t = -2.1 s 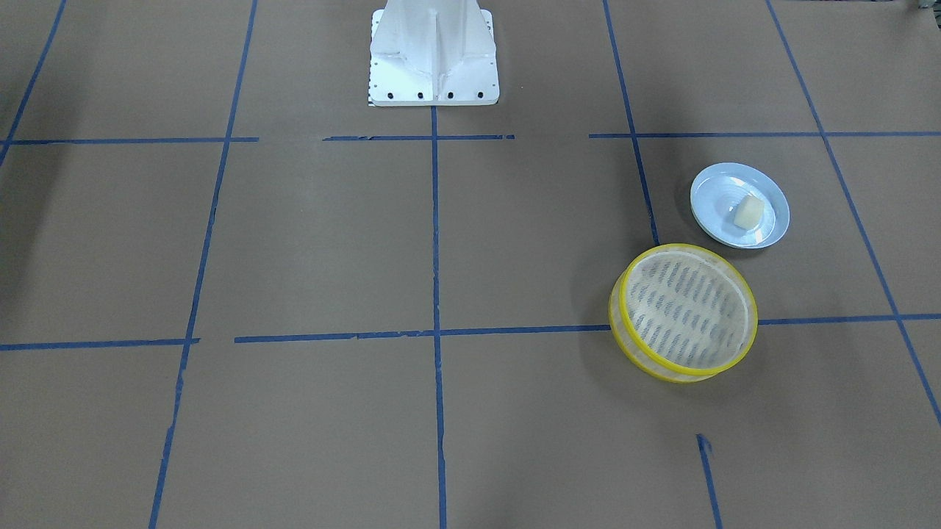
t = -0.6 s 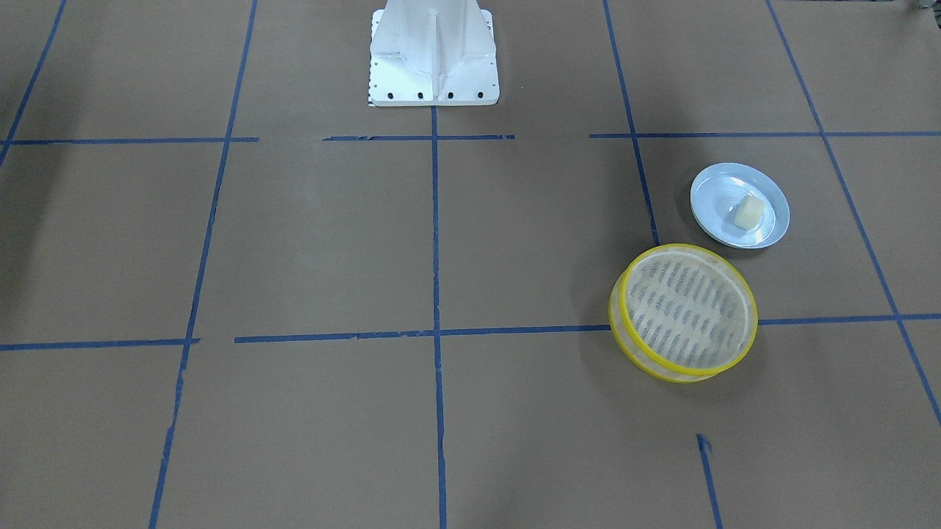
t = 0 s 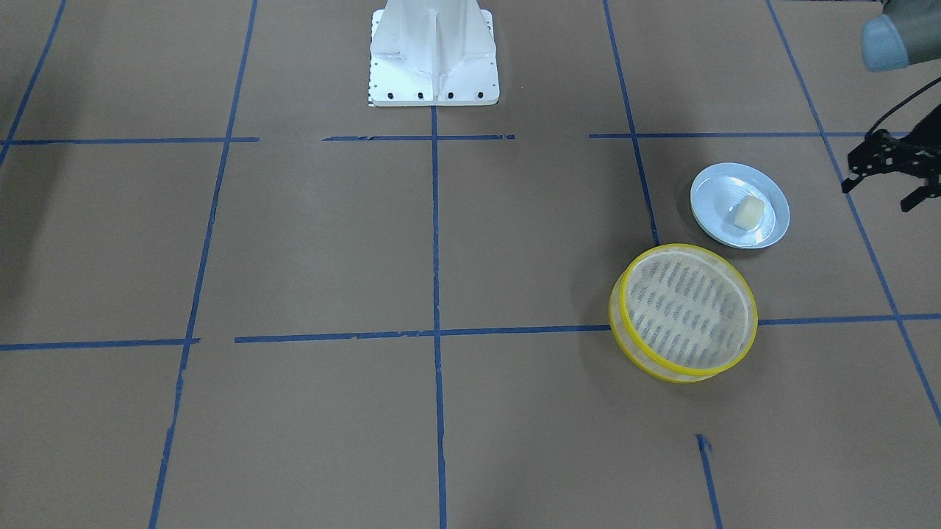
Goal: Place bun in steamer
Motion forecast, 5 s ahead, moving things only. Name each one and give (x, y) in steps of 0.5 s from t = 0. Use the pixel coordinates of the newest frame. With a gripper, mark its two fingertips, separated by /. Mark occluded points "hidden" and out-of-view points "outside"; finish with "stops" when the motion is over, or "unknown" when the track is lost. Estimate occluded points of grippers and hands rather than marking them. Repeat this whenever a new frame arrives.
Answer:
white bun: (748, 212) (748, 212) (748, 212) (748, 212) (750, 212) (750, 212) (747, 210) (731, 229) (708, 262) (686, 295) (684, 303)
robot's left gripper: (900, 208)/(844, 191) (793, 203)/(744, 190) (778, 206)/(731, 195) (772, 218)/(730, 209) (767, 221)/(732, 213) (757, 220)/(738, 216) (747, 215)/(731, 210) (760, 233)/(744, 229) (730, 282)/(712, 282) (687, 298)/(671, 299) (684, 309)/(667, 310)

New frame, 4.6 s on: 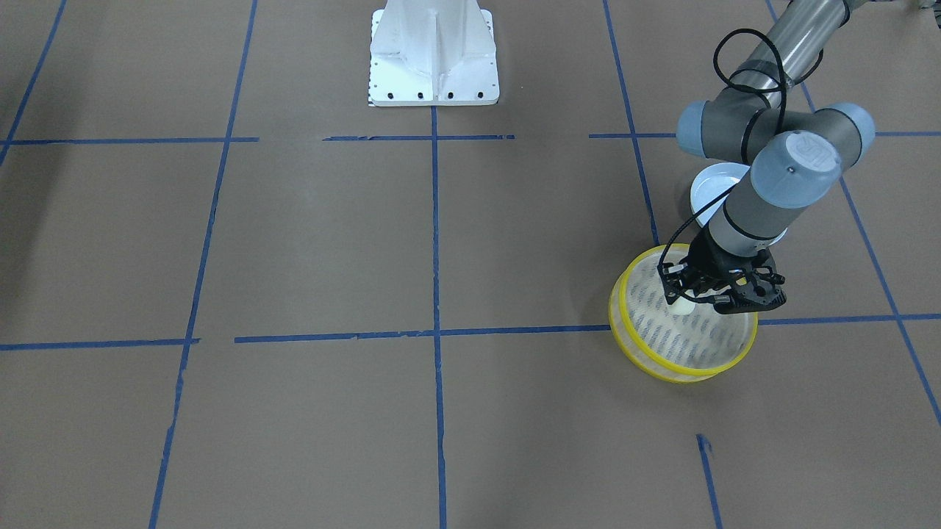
robot's left gripper: (685, 301)/(669, 302) (686, 310)/(668, 312) (692, 311)/(673, 313) (694, 310)/(673, 312) (706, 305)/(664, 309) (800, 295)/(738, 294) outside/(912, 236) outside outside outside outside

